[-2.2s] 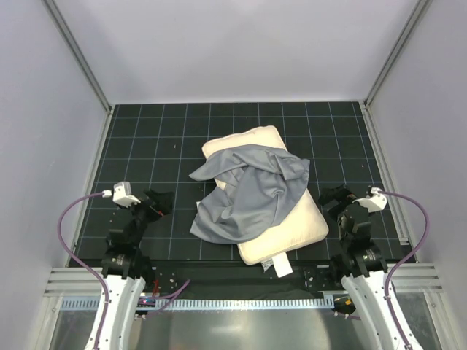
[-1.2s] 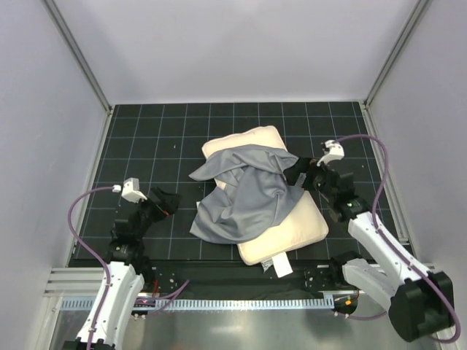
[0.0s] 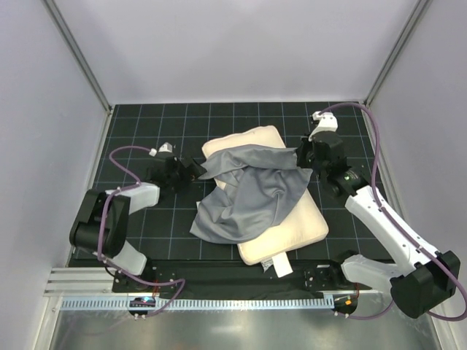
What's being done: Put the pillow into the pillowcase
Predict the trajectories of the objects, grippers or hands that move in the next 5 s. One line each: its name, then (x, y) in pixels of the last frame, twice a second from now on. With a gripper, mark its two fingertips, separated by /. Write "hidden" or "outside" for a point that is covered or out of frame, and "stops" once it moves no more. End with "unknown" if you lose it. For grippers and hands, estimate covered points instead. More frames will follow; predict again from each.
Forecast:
cream pillow: (264, 194) (264, 194) (264, 194) (264, 194) (264, 194) (264, 194) (264, 194) (264, 194) (264, 194) (265, 192) (275, 187)
grey pillowcase: (251, 191) (246, 185) (219, 165) (207, 168) (236, 190) (233, 187) (212, 190) (199, 217) (201, 227) stops
robot's left gripper: (189, 182)/(205, 170) (204, 146)/(204, 146) (96, 122)/(96, 122) (76, 122)/(76, 122) (100, 125)/(100, 125) (48, 113)/(48, 114) (125, 129)/(125, 129) (107, 158)/(108, 154) (116, 160)/(129, 138) (180, 171)/(201, 159) (197, 180)/(216, 171)
robot's right gripper: (298, 150)/(299, 150) (302, 144)/(303, 144) (289, 134)/(289, 134) (310, 117)/(310, 116) (428, 181)/(428, 179) outside (248, 88)/(248, 88) (182, 109)/(195, 106) (276, 134)/(298, 138) (282, 179)/(302, 188) (290, 179)/(291, 180)

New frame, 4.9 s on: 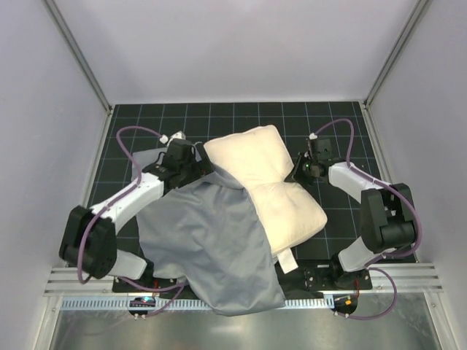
cream pillow: (266, 190) (306, 178) (315, 169) (288, 160) (287, 160) (287, 160) (287, 160) (287, 160) (287, 160) (287, 160) (295, 163)
grey pillowcase: (201, 227) (197, 227) (183, 219) (178, 218) (175, 215) (175, 211) (176, 199) (181, 183) (182, 178) stops
robot's left gripper: (192, 178)/(214, 168) (201, 168)/(202, 168) (159, 139)/(159, 139) (137, 134)/(138, 134) (129, 124)/(129, 124) (131, 123)/(131, 123) (96, 135)/(96, 134) (103, 125)/(112, 100) (182, 143)/(204, 130) (222, 169)/(242, 167) (231, 175)/(232, 175)
robot's right gripper: (287, 181)/(289, 181) (329, 171)/(331, 172) (329, 156)/(345, 171) (299, 165)/(320, 172) (249, 201)/(262, 194) (237, 231)/(248, 224) (223, 182)/(223, 182) (240, 121)/(249, 121) (258, 136)/(278, 137) (290, 170)/(312, 180) (311, 182)/(312, 183)

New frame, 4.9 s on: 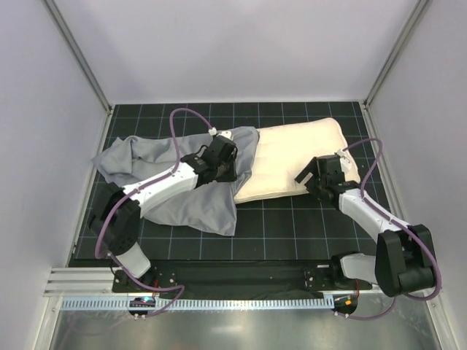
cream pillow: (287, 160) (315, 171) (322, 176) (323, 175) (327, 174) (308, 187) (298, 182) (290, 166) (293, 159) (299, 154) (300, 152)
grey pillowcase: (182, 177) (178, 178) (178, 178) (178, 179) (178, 179) (178, 177) (177, 177) (177, 168) (178, 162) (181, 157) (182, 156)
robot's left gripper: (232, 176)/(236, 176) (209, 162)/(210, 162) (217, 167)/(218, 167) (216, 170)/(219, 169) (217, 167)/(217, 167) (230, 151)/(230, 151) (234, 175)/(234, 176) (224, 158)/(225, 158) (227, 170)/(228, 170) (219, 185)/(220, 185) (217, 172)/(237, 170)
robot's right gripper: (298, 179)/(316, 194) (348, 185)/(348, 186) (327, 162)/(346, 175) (264, 186)/(287, 182) (283, 177)/(284, 177) (272, 187)/(273, 186) (250, 185)/(251, 184) (245, 148)/(246, 148) (248, 137)/(249, 138) (258, 133)/(259, 133) (256, 130)/(257, 131)

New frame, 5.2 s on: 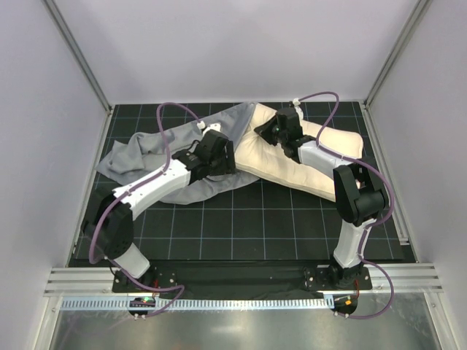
cream pillow: (299, 152) (298, 152) (295, 159) (290, 168) (287, 170) (287, 170) (287, 170) (283, 170) (264, 181) (261, 185) (261, 185)
grey pillowcase: (182, 155) (181, 155) (182, 164) (182, 174) (181, 178) (181, 178) (181, 178) (183, 177) (195, 179) (187, 184) (188, 184)
robot's left gripper: (216, 169)/(234, 167) (230, 171)/(230, 171) (250, 157)/(250, 157) (230, 178)/(246, 179) (217, 160)/(236, 160) (218, 159)/(222, 159) (216, 159)/(227, 159) (232, 149)/(232, 149) (276, 158)/(276, 158) (234, 163)/(251, 168) (242, 174)/(265, 183)
robot's right gripper: (256, 130)/(256, 131) (255, 130)/(256, 130) (241, 147)/(242, 147) (247, 156)/(256, 160) (327, 134)/(348, 150) (335, 157)/(352, 174) (335, 158)/(349, 174) (340, 166)/(341, 166) (317, 180)/(318, 180) (311, 181)/(331, 193) (307, 184)/(323, 196)

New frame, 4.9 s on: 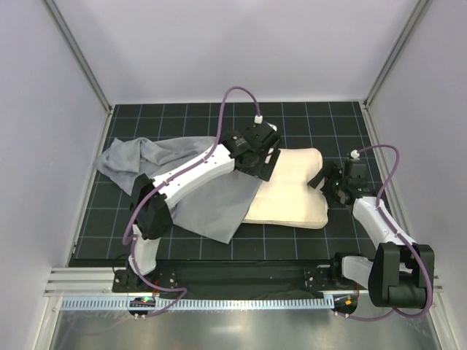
cream pillow: (261, 185) (260, 185) (261, 181) (256, 184) (247, 205) (255, 189) (311, 155) (296, 146) (261, 173) (245, 187) (242, 188)
grey pillowcase: (188, 184) (186, 184) (190, 184) (197, 197) (196, 223) (200, 210) (246, 183) (274, 168) (274, 157) (266, 157) (263, 158)
robot's left gripper: (240, 167)/(264, 176) (249, 186)/(249, 186) (269, 181)/(269, 181) (264, 160)/(264, 160) (281, 183)/(282, 183) (278, 164)/(278, 165) (321, 118)/(322, 118) (316, 108)/(316, 108) (238, 195)/(238, 195) (223, 194)/(223, 194) (217, 194)/(217, 194)
robot's right gripper: (309, 184)/(326, 196) (305, 186)/(313, 192) (304, 173)/(305, 174) (299, 168)/(300, 168) (278, 182)/(279, 182) (293, 165)/(294, 166) (331, 131)/(333, 132) (328, 116)/(330, 116) (227, 185)/(236, 178) (238, 148)/(258, 138) (267, 167)/(290, 159)

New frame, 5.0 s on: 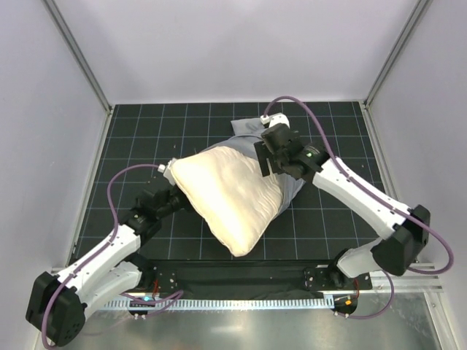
cream pillow: (242, 188) (242, 187) (240, 165) (247, 126) (242, 136) hidden hidden hidden hidden hidden hidden
grey pillowcase: (263, 158) (263, 157) (264, 155) (252, 132) (242, 101) (268, 110) (333, 116) (306, 158) (299, 169) (293, 174) (287, 179)
robot's left gripper: (217, 194)/(217, 194) (217, 194)/(217, 194) (216, 170)/(216, 169) (214, 89)/(214, 89) (144, 27)/(144, 27) (163, 18)/(163, 18) (256, 55)/(256, 55) (205, 145)/(206, 144) (176, 175)/(183, 164) (182, 181)/(194, 171) (192, 189)/(208, 179)
robot's right gripper: (267, 167)/(290, 159) (282, 162)/(292, 158) (277, 137)/(277, 137) (285, 86)/(286, 86) (293, 27)/(292, 28) (359, 6)/(359, 7) (359, 22)/(359, 22) (253, 135)/(253, 135) (199, 172)/(200, 171) (206, 186)/(222, 178) (227, 205)/(236, 201)

